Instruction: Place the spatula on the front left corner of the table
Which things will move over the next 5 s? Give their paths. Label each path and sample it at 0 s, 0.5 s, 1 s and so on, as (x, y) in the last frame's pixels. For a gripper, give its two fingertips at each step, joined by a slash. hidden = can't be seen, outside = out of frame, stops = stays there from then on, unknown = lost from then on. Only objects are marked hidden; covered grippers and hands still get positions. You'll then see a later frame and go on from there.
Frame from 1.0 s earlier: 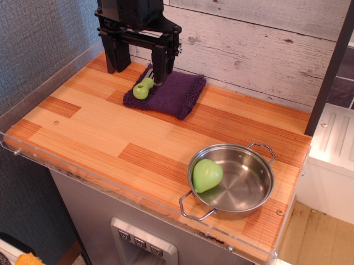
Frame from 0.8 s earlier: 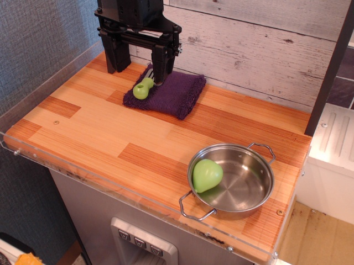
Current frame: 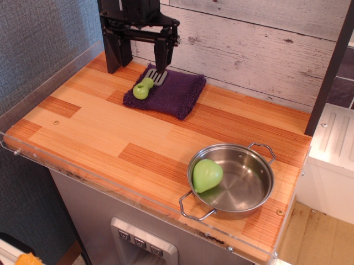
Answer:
green-handled grey spatula: (149, 84) (149, 84) (149, 84) (151, 81) (143, 62) (101, 77) (80, 99) (78, 111) (76, 119) stops
black robot gripper: (121, 64)/(160, 73) (128, 82)/(163, 89) (129, 94)/(163, 101) (135, 93)/(158, 98) (127, 75)/(148, 81) (80, 89)/(97, 97) (56, 112)/(71, 119) (50, 115)/(71, 125) (43, 95)/(68, 108) (60, 91)/(89, 105) (71, 89)/(101, 104)

